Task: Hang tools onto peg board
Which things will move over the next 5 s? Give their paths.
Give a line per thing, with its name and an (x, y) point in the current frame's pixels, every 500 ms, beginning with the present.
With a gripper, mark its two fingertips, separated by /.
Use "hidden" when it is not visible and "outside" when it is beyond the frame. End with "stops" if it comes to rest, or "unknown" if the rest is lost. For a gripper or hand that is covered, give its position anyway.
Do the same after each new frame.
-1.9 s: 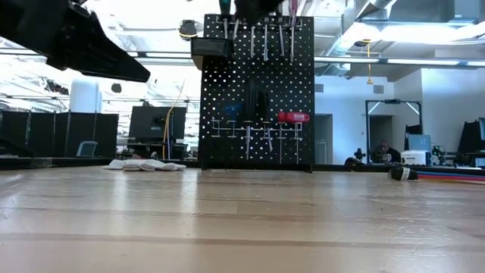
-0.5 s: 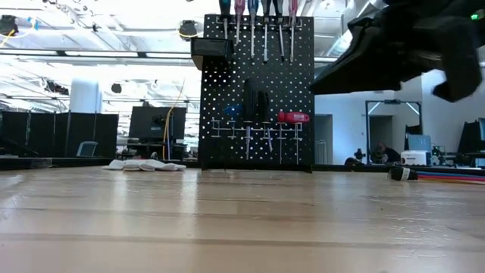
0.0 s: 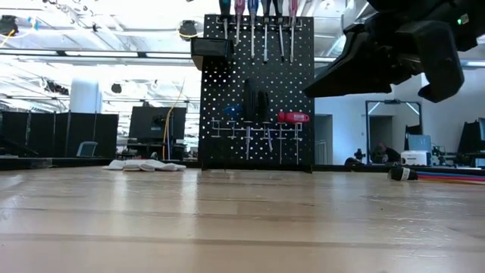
clear safety glasses with black frame: hidden (27, 150) (119, 79) (184, 126) (189, 140) (192, 149) (195, 154) (194, 154) (194, 154) (194, 154) (195, 149)
robot's left gripper: outside outside (130, 76)/(130, 76) (185, 56)/(185, 56) (190, 97)/(190, 97) (196, 130)/(196, 130) (191, 143)/(185, 143) (157, 118)/(148, 121) (130, 118)/(115, 118) (158, 123)/(153, 117) (160, 146)/(157, 143)
robot's right gripper: (306, 93)/(306, 92) (311, 92)/(310, 92) (310, 92)/(310, 91) (288, 98)/(289, 95) (267, 115)/(267, 115) (241, 121)/(242, 122) (239, 145)/(239, 145) (242, 136)/(242, 136) (246, 129)/(246, 129) stops

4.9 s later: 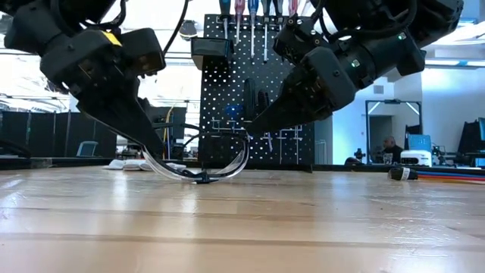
clear safety glasses with black frame: (194, 154) (200, 130) (206, 106) (211, 117) (216, 138) (213, 155) (182, 157) (177, 156) (182, 154) (192, 137) (202, 76)
robot's left gripper: (162, 150)/(158, 147) (163, 98)/(163, 98) (178, 52)/(178, 52) (178, 147)/(177, 148) (186, 153)/(185, 154) (183, 125)/(181, 124) (170, 115)/(168, 114) (169, 120)/(164, 118) (165, 124)/(159, 121) (131, 139)/(123, 139) (118, 130)/(112, 135)
robot's right gripper: (248, 132)/(248, 132) (263, 134)/(263, 134) (285, 104)/(285, 104) (254, 95)/(254, 95) (209, 80)/(210, 81) (213, 162)/(214, 162) (225, 121)/(225, 121) (240, 123)/(237, 130) (236, 129)/(234, 134) (229, 164)/(228, 165) (234, 124)/(234, 125)

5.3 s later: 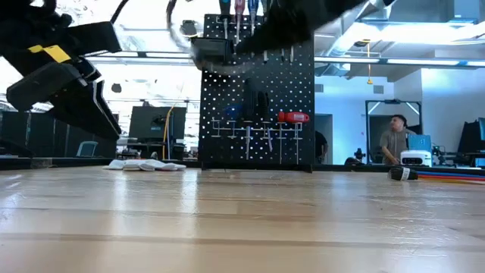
clear safety glasses with black frame: (208, 39) (233, 2) (218, 6) (207, 20) (211, 38) stops
robot's left gripper: (119, 131)/(116, 137) (154, 108)/(154, 111) (158, 101)/(159, 104) (158, 101)/(159, 104) (157, 102)/(158, 105) (157, 102)/(158, 105) (154, 101)/(155, 104) (170, 85)/(172, 83) (185, 37)/(185, 30) (141, 25)/(138, 15) (134, 55)/(131, 45)
robot's right gripper: (238, 58)/(238, 58) outside (212, 9)/(213, 10) (209, 22)/(211, 23) (212, 25)/(219, 26) (214, 5)/(224, 7) outside (375, 23)/(372, 26) (394, 4)/(388, 9) (387, 23)/(382, 27) (411, 15)/(403, 20)

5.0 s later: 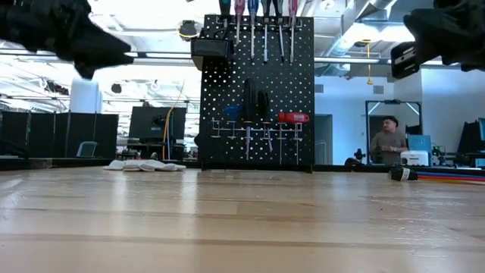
robot's left gripper: (134, 55)/(131, 45) (122, 63)/(119, 54) (122, 61)/(116, 51) (124, 64)/(120, 60) (120, 64)/(119, 64) (132, 72)/(132, 71) (132, 71)/(132, 70) (131, 72)/(131, 71) (132, 72)/(132, 71) (130, 66)/(130, 66) (121, 67)/(121, 67)
robot's right gripper: (411, 15)/(403, 20) (416, 13)/(408, 18) (416, 16)/(408, 21) (415, 20)/(408, 25) (415, 39)/(408, 43) (439, 52)/(430, 56) (446, 10)/(436, 15) (395, 56)/(392, 59) (392, 60)/(389, 62) stops

